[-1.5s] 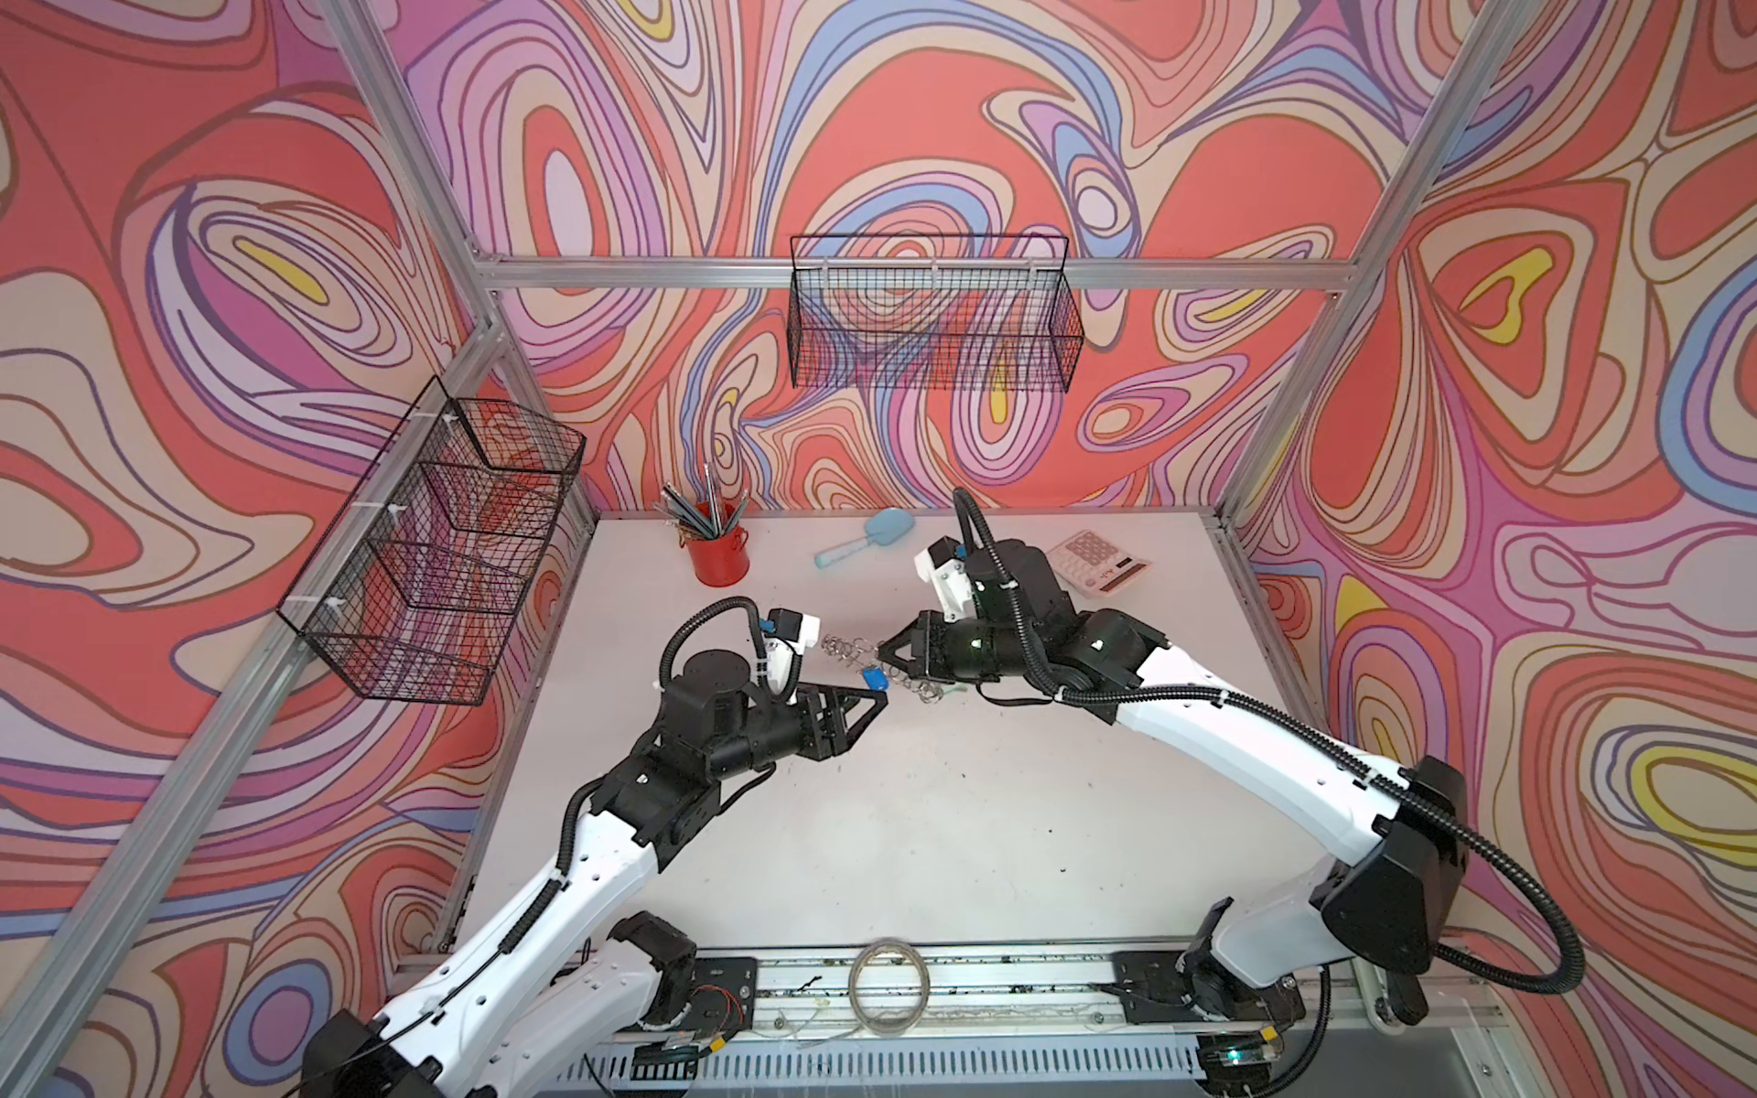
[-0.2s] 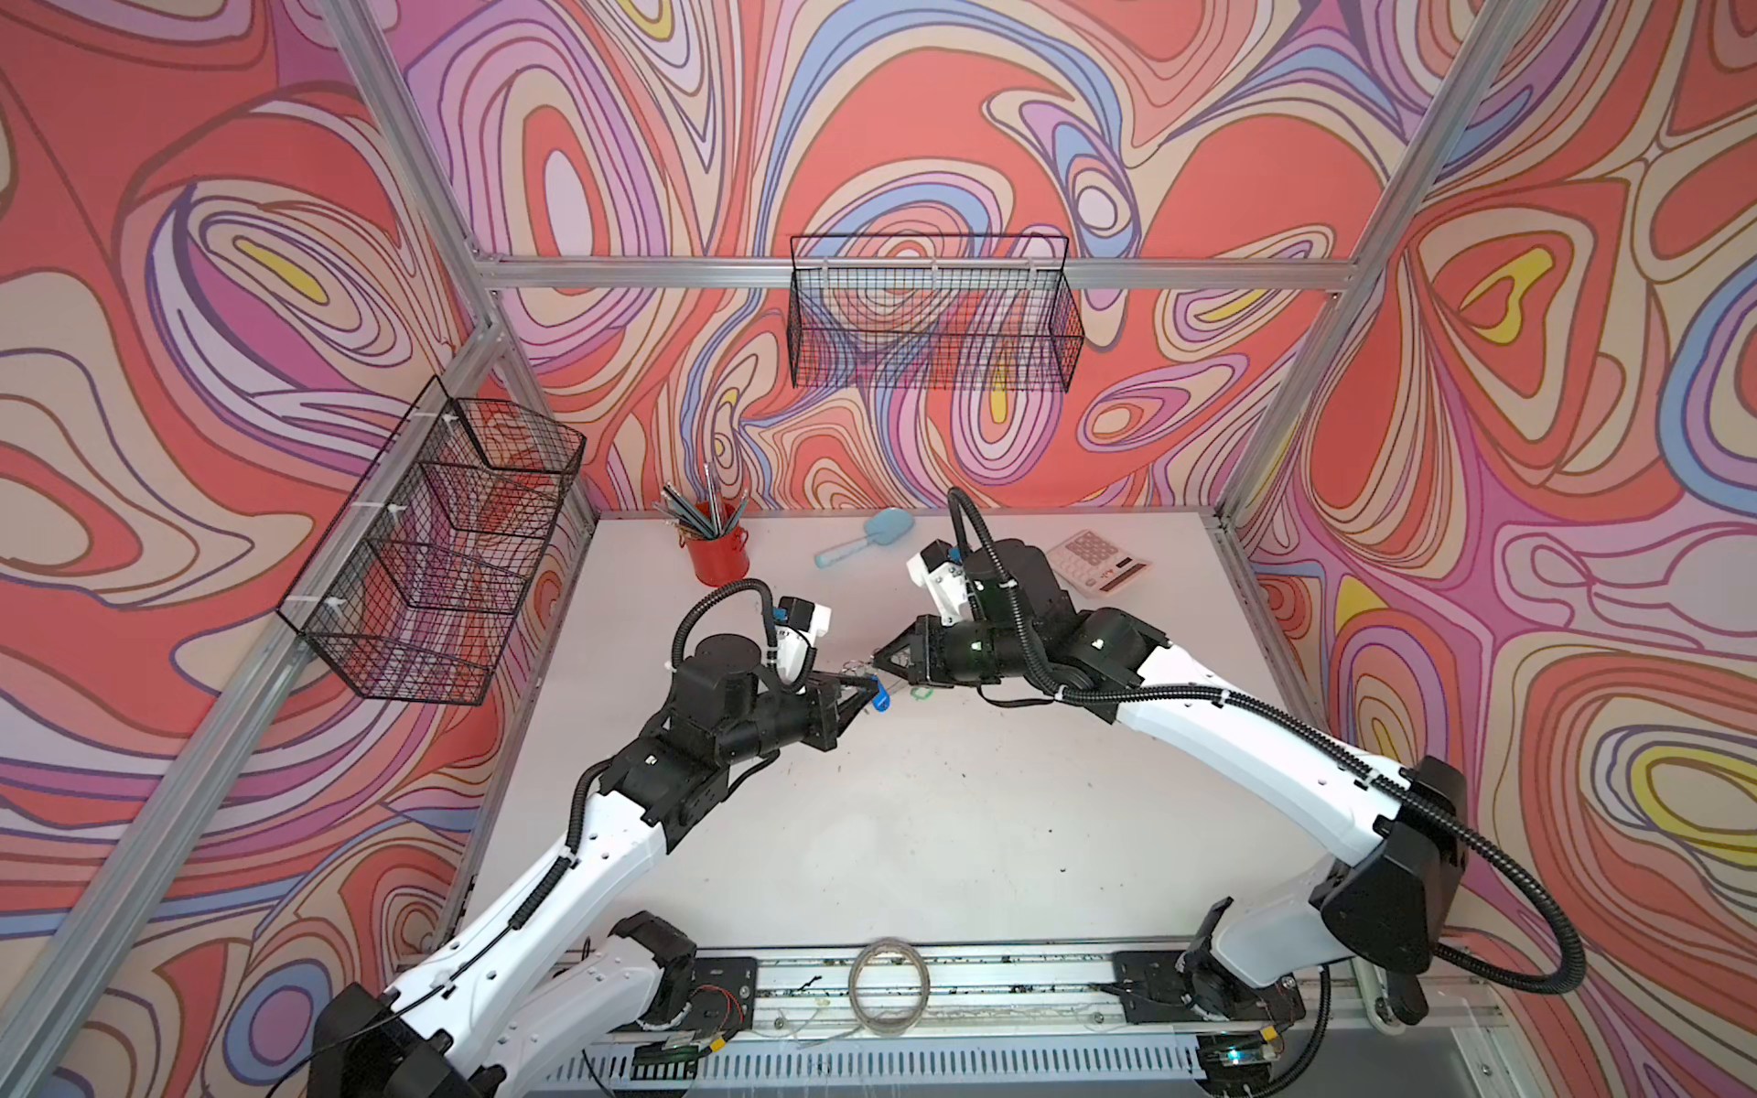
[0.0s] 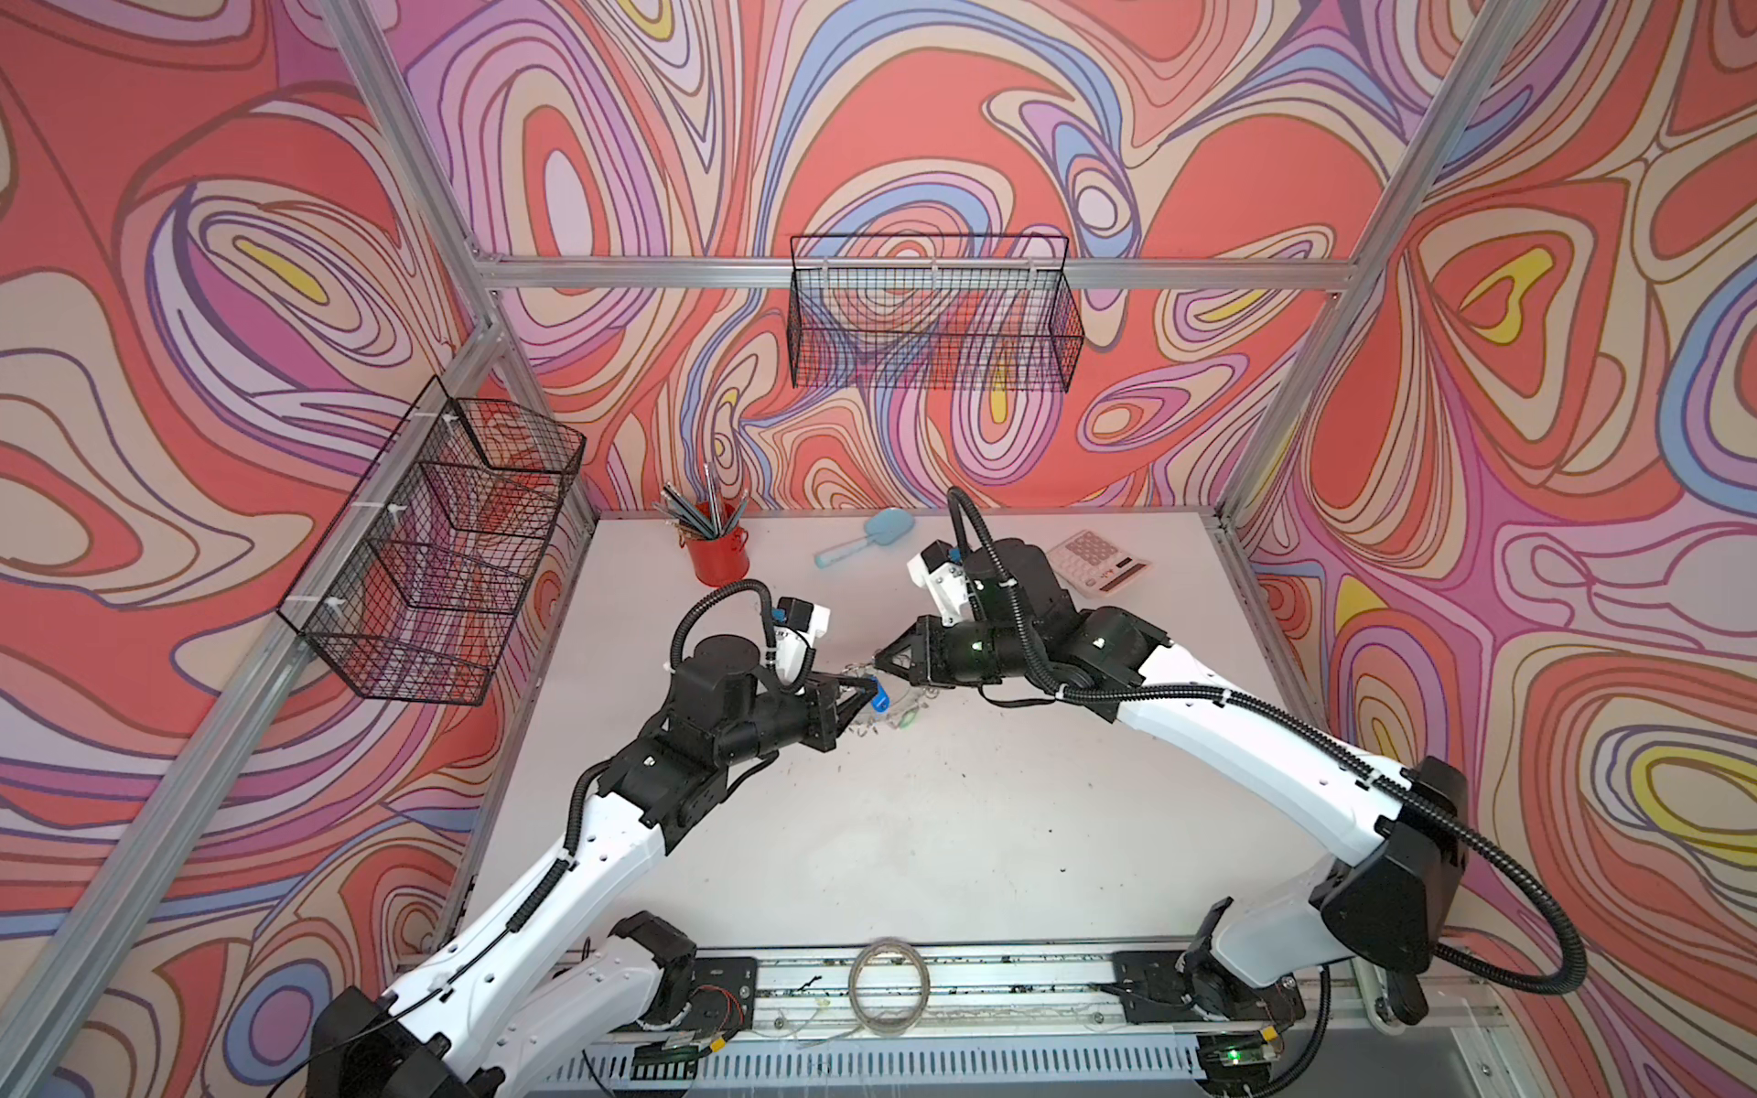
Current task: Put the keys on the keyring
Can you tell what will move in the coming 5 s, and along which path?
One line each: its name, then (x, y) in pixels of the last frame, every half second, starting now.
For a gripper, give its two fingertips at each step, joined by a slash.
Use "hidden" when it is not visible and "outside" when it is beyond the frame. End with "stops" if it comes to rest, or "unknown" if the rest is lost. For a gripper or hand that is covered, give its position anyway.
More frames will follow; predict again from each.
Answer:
large metal keyring with small rings: (887, 694) (887, 692) (887, 689) (889, 683) (892, 681) (881, 679) (890, 674) (892, 660) (907, 687) (919, 751) (917, 791)
key with blue tag: (881, 697) hidden hidden hidden hidden hidden hidden hidden (867, 708) (874, 752) (868, 780)
key with green tag: (914, 700) hidden hidden hidden (939, 714) hidden (900, 705) hidden (957, 700) (964, 785) (961, 826)
robot's left gripper: (871, 686)/(873, 686) (873, 687)/(874, 688) (872, 695)/(878, 696) (824, 652)/(848, 664) (846, 662)/(868, 678) (856, 638)/(875, 652) (859, 635)/(872, 644) (856, 639)/(857, 640) (875, 673)/(875, 673) (893, 731)/(893, 732) (888, 743)/(888, 743)
robot's right gripper: (878, 660)/(878, 660) (885, 660)/(885, 660) (887, 661)/(887, 661) (866, 641)/(866, 641) (866, 635)/(866, 635) (861, 634)/(861, 634) (860, 637)/(860, 637) (858, 636)/(858, 636) (894, 600)/(913, 605) (904, 695)/(920, 669) (904, 775)/(912, 750)

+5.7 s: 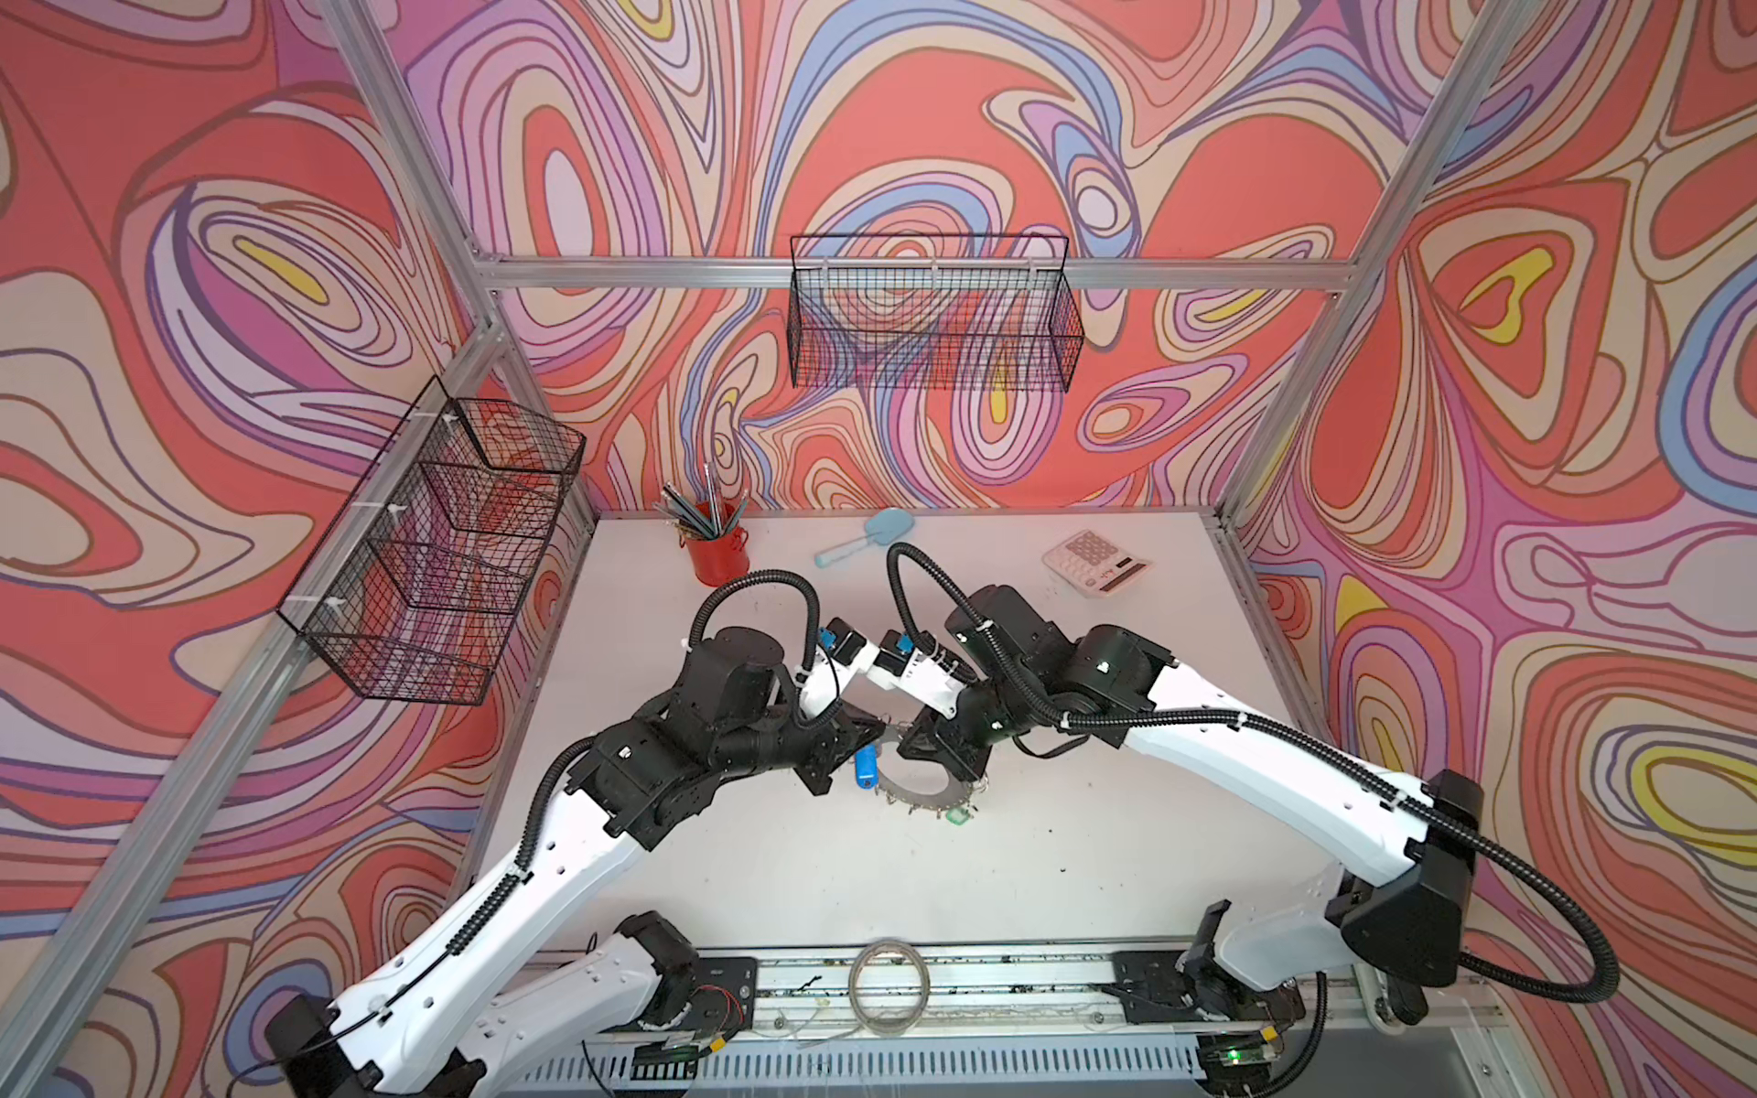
large metal keyring with small rings: (925, 769) (920, 733) (914, 697) stops
key with blue tag: (865, 763) (877, 732) (889, 700) hidden (892, 705) (890, 707) hidden (870, 694) hidden hidden hidden
key with green tag: (958, 813) (953, 784) (947, 755) (944, 760) stops
robot's left gripper: (882, 728)/(883, 728) (877, 694)/(902, 712) (849, 660)/(873, 667) (875, 670)/(902, 689) (876, 654)/(901, 674) (879, 661)/(905, 683) (875, 652)/(901, 671) (866, 650)/(893, 668) (850, 643)/(877, 657) (844, 652)/(866, 655) (872, 666)/(889, 667)
robot's right gripper: (903, 751)/(903, 750) (897, 707)/(898, 706) (901, 685)/(902, 684) stops

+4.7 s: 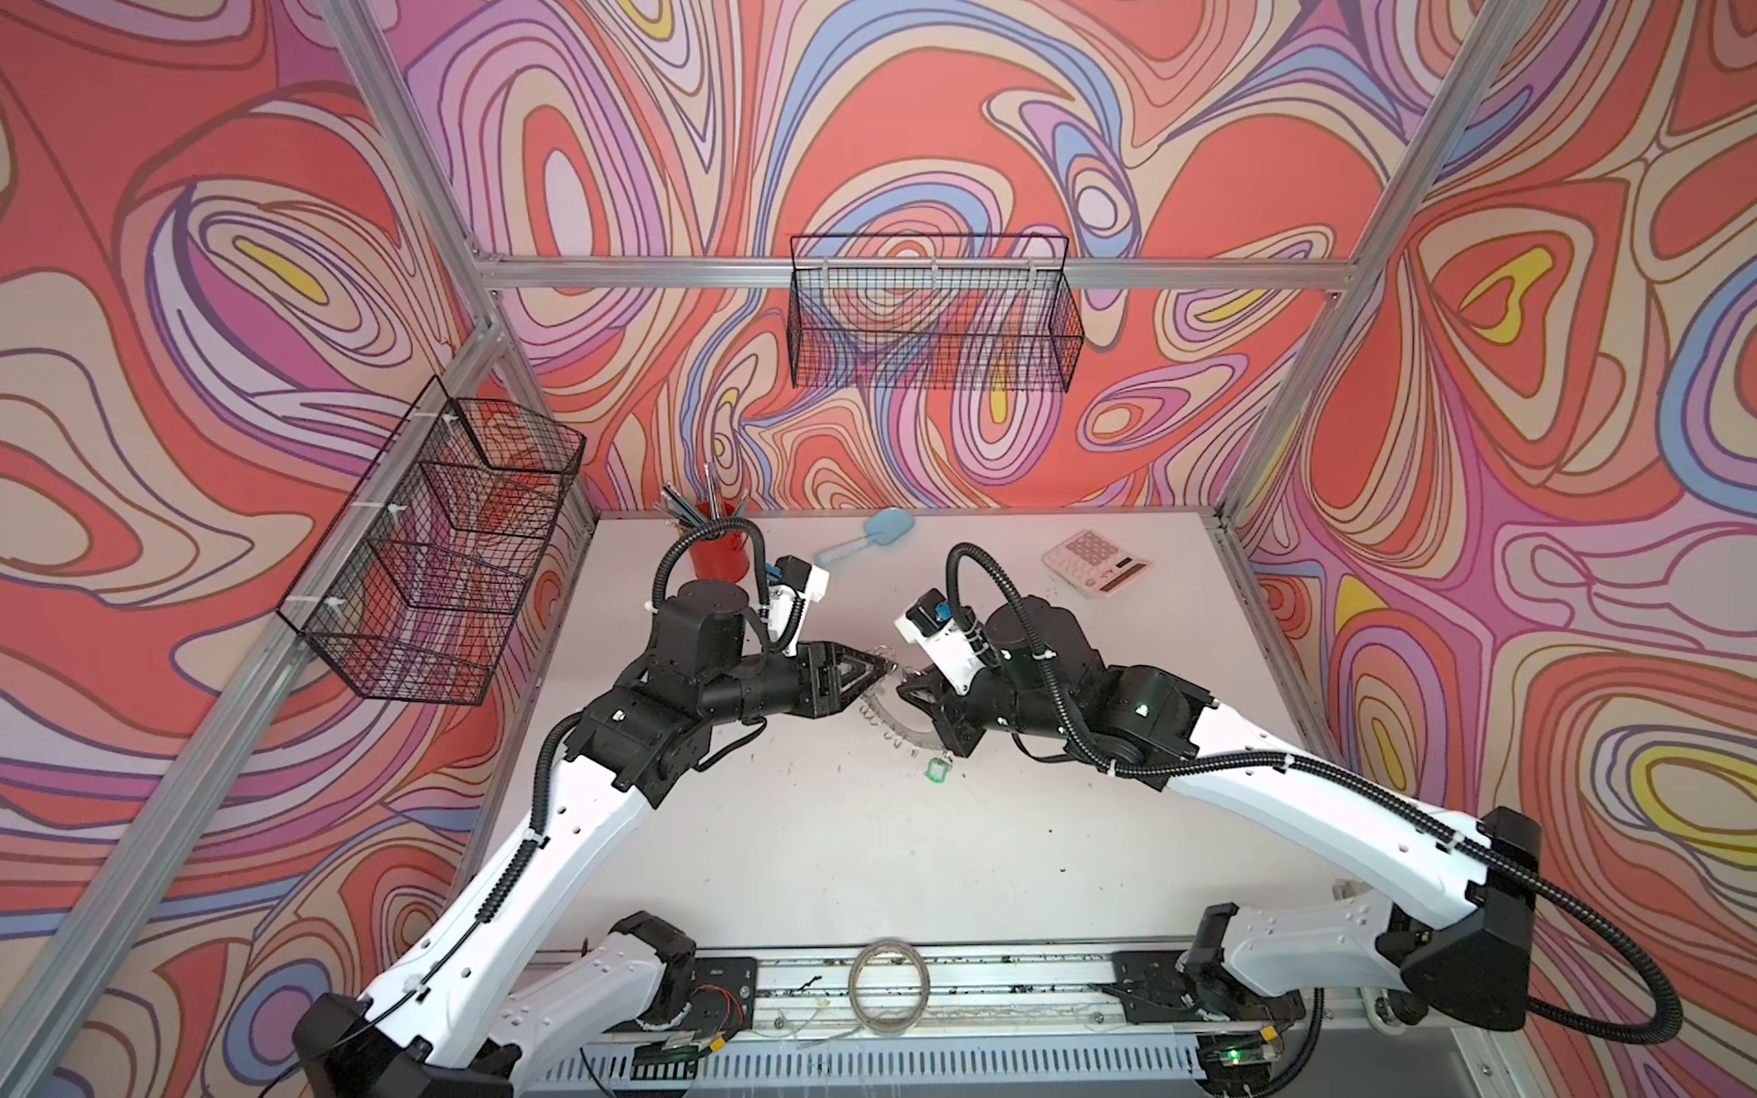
key with green tag: (936, 771) (934, 764) (936, 766) (933, 766) (931, 766) (928, 764) (928, 765) (928, 764) (928, 763) (926, 763) (892, 754)

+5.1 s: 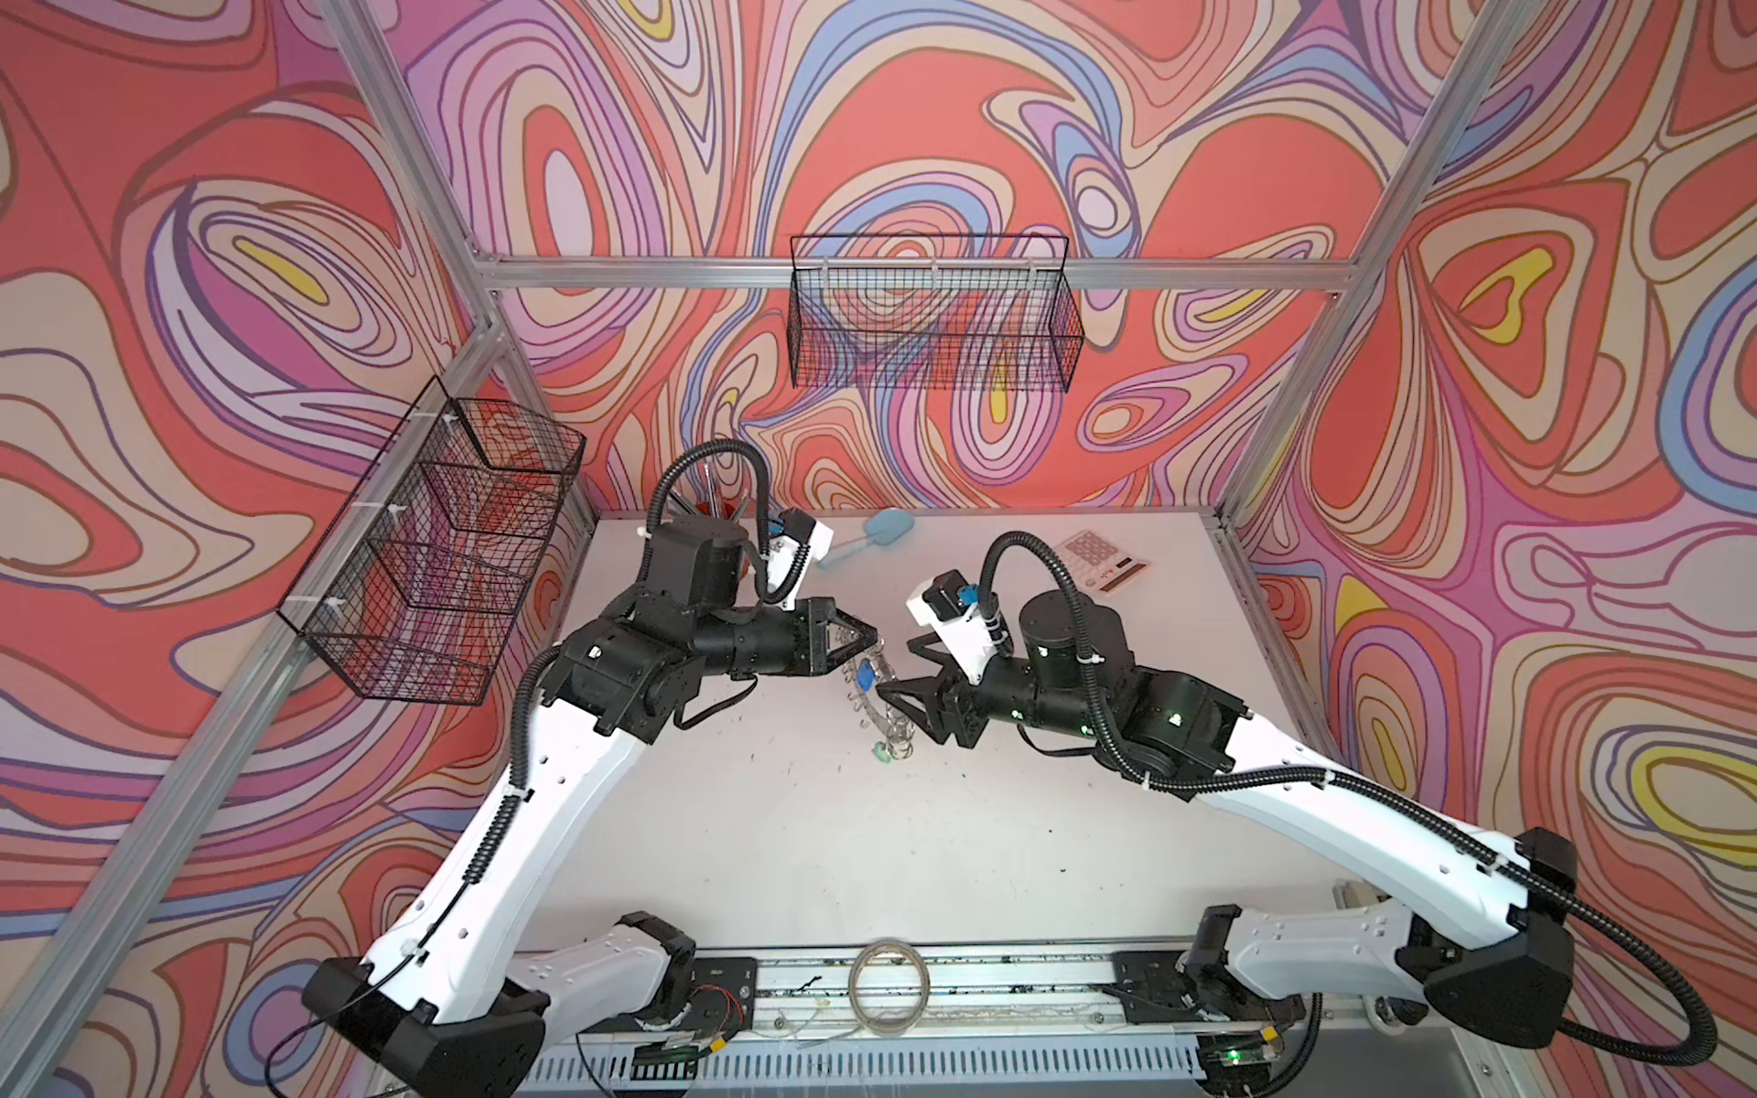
large metal keyring with small rings: (878, 700) (882, 692) (883, 680) (888, 668) (893, 659) (886, 663) (882, 669) (874, 674) stops
key with green tag: (884, 752) (883, 754) (897, 741) (909, 730) (910, 728) (896, 744) (900, 758) (896, 768) (889, 761) (886, 750) (880, 740)
robot's right gripper: (878, 691)/(908, 650) (852, 666)/(883, 625) (853, 648)/(877, 621) (857, 644)/(873, 626) (874, 640)/(886, 629) (880, 646)/(881, 645) (879, 653)/(879, 653) (874, 657)/(874, 657) stops

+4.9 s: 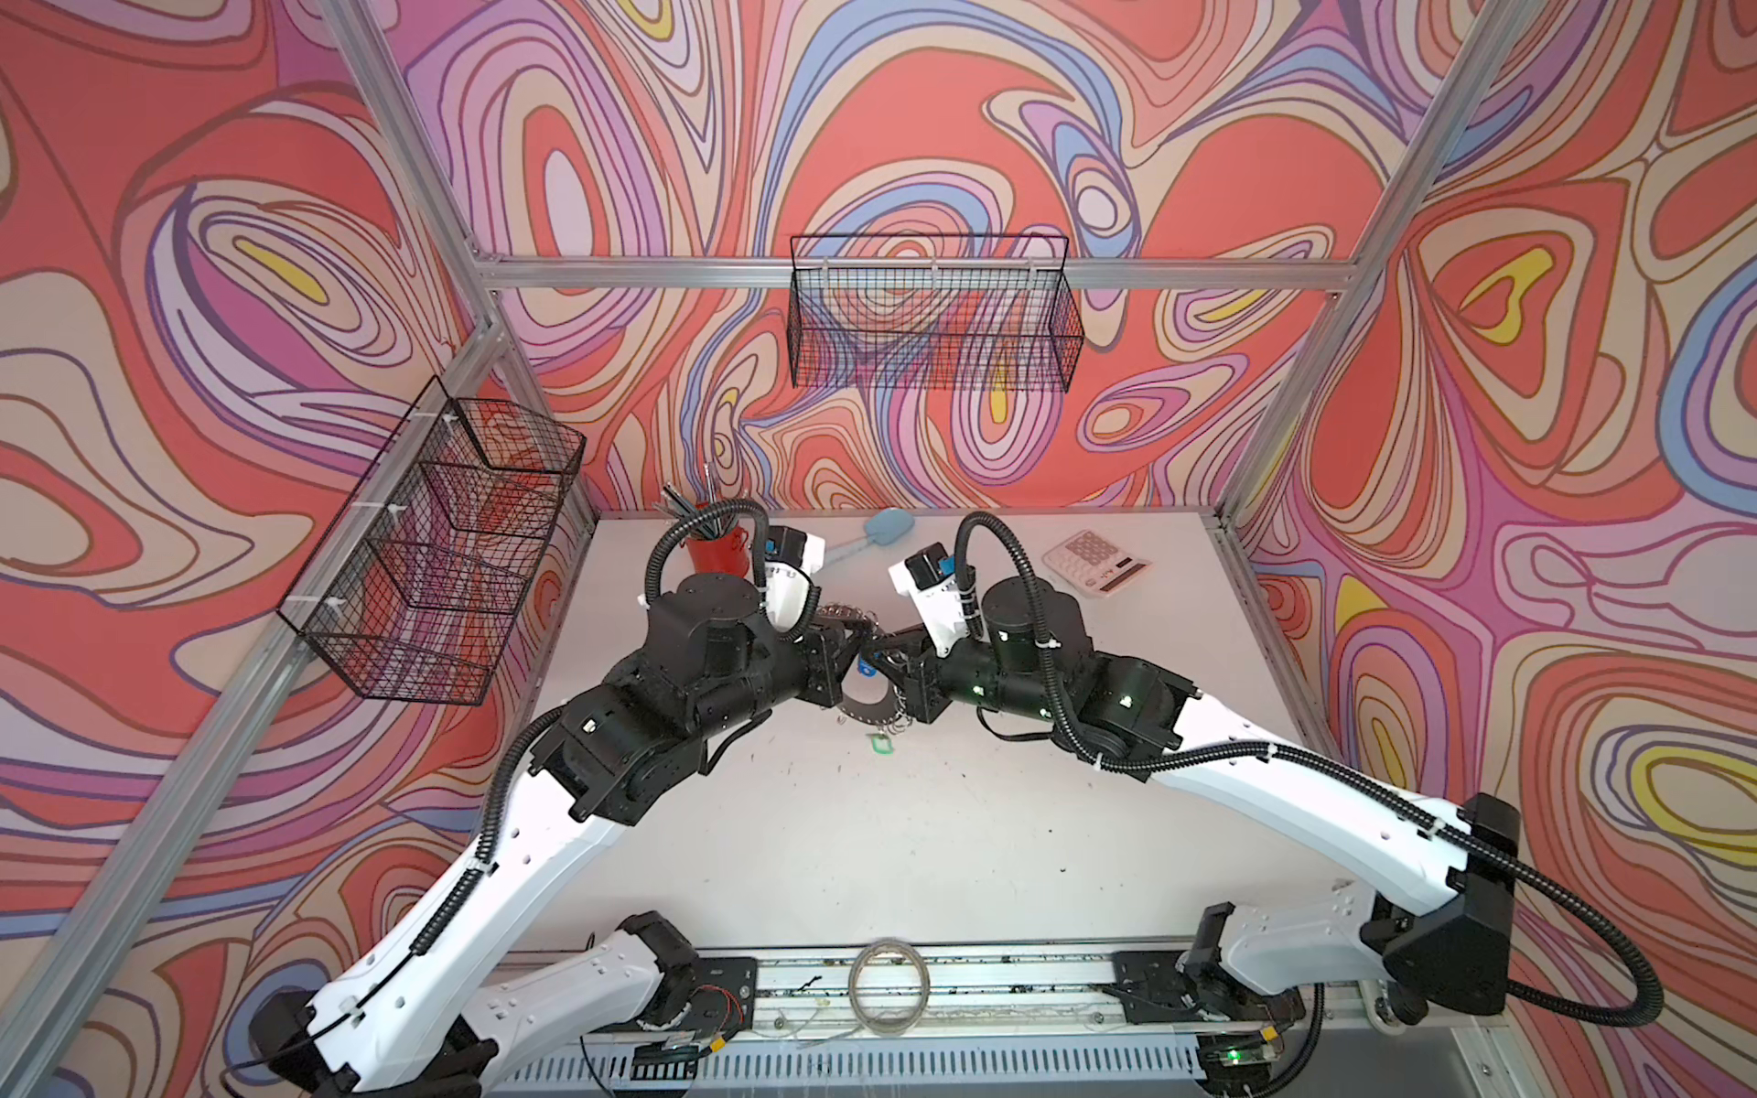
robot's left gripper: (869, 628)/(869, 628) (854, 635)/(854, 635) (857, 655)/(857, 655) (867, 651)/(867, 651) (868, 636)/(868, 636) (871, 634)/(871, 634) (868, 638)/(872, 639) (842, 651)/(863, 653) (852, 628)/(872, 631) (863, 625)/(875, 626) (867, 622)/(867, 622)
robot's right gripper: (863, 651)/(864, 650) (856, 654)/(856, 654) (863, 687)/(887, 656) (856, 680)/(883, 644) (852, 655)/(876, 631) (874, 643)/(877, 640) (872, 652)/(873, 652) (871, 648)/(872, 647) (863, 646)/(864, 646) stops

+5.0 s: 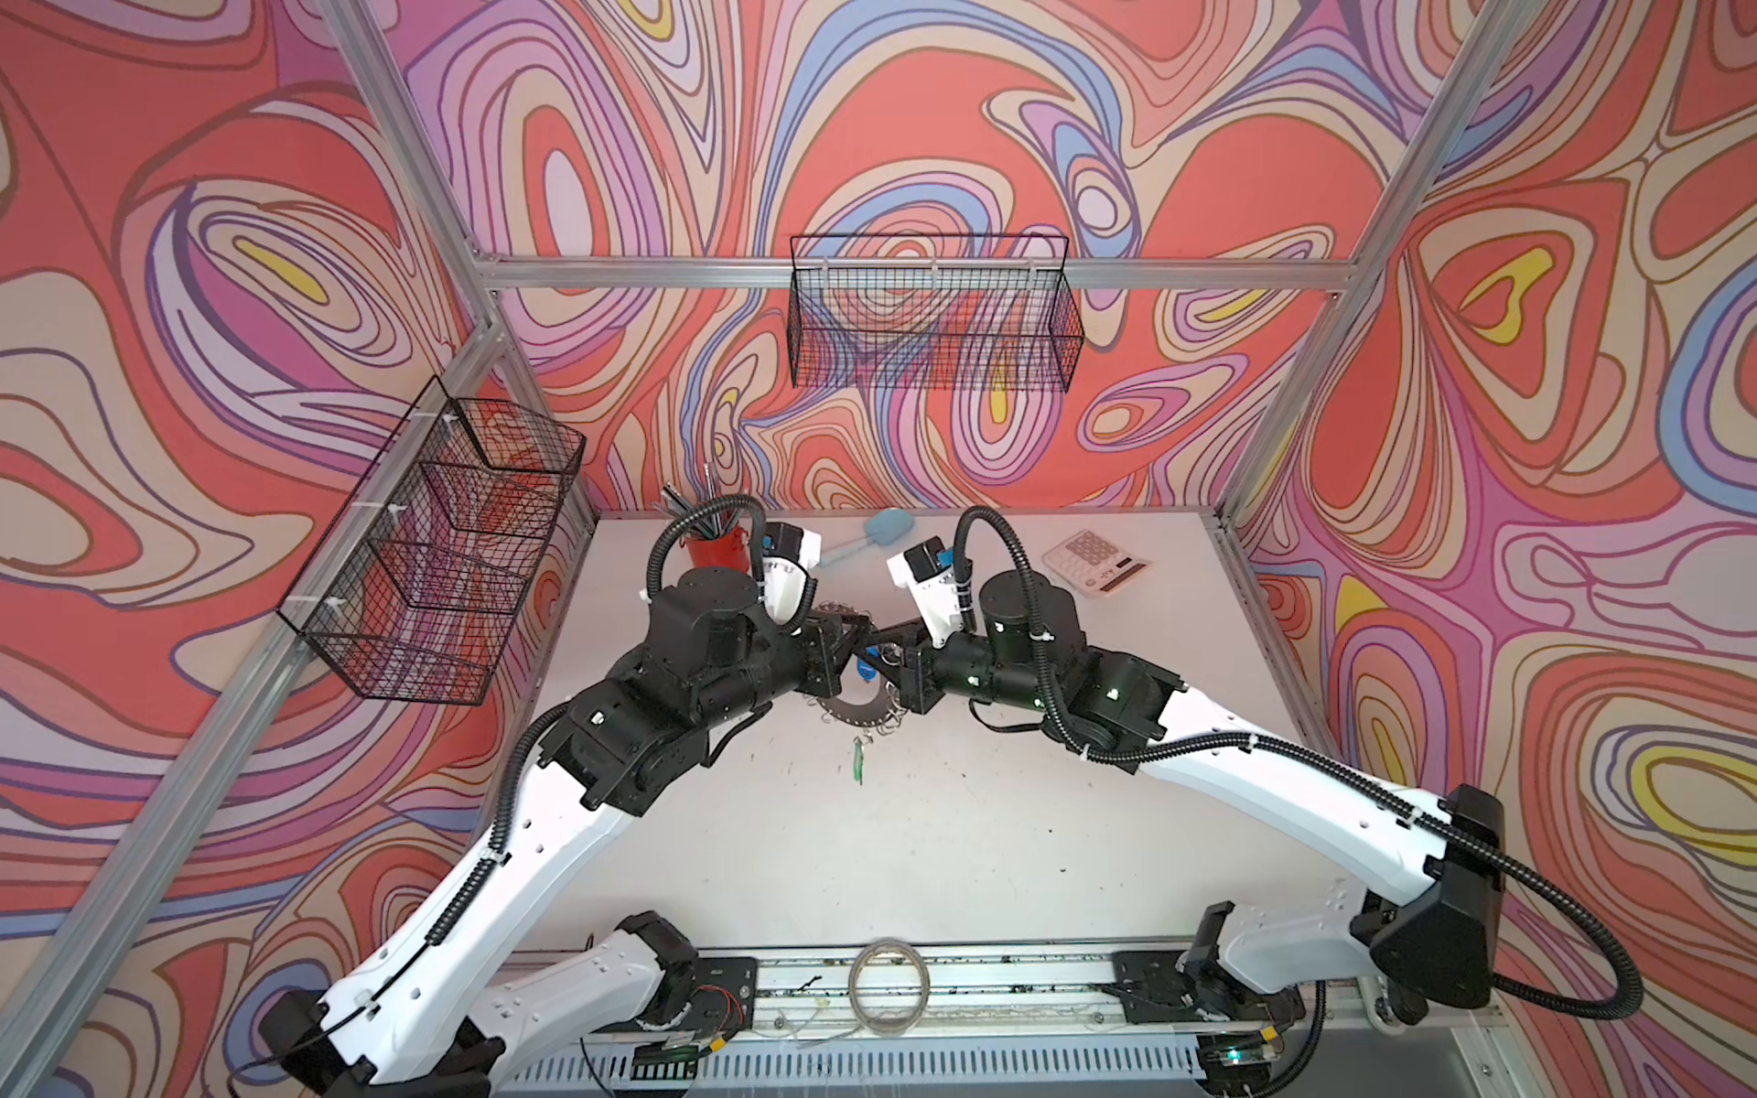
large metal keyring with small rings: (857, 667) (895, 659) (903, 684) (887, 678) (870, 667) (895, 664) (895, 681) (876, 670) stops
key with blue tag: (865, 667) (878, 662) (873, 673) (878, 673) (881, 670) (892, 662) (898, 667) (887, 667) (881, 662) (873, 662) (893, 642)
key with green tag: (859, 760) hidden (920, 722) (931, 763) (922, 747) hidden (903, 722) (878, 752) (870, 763) (876, 766) (891, 707)
robot's right gripper: (856, 646)/(857, 645) (876, 671)/(906, 643) (880, 672)/(916, 634) (868, 652)/(900, 620) (876, 649)/(895, 630) (889, 644)/(891, 642) (892, 652)/(892, 651) (883, 646)/(884, 646) (875, 636)/(876, 636) (871, 638)/(872, 638) (881, 644)/(907, 628)

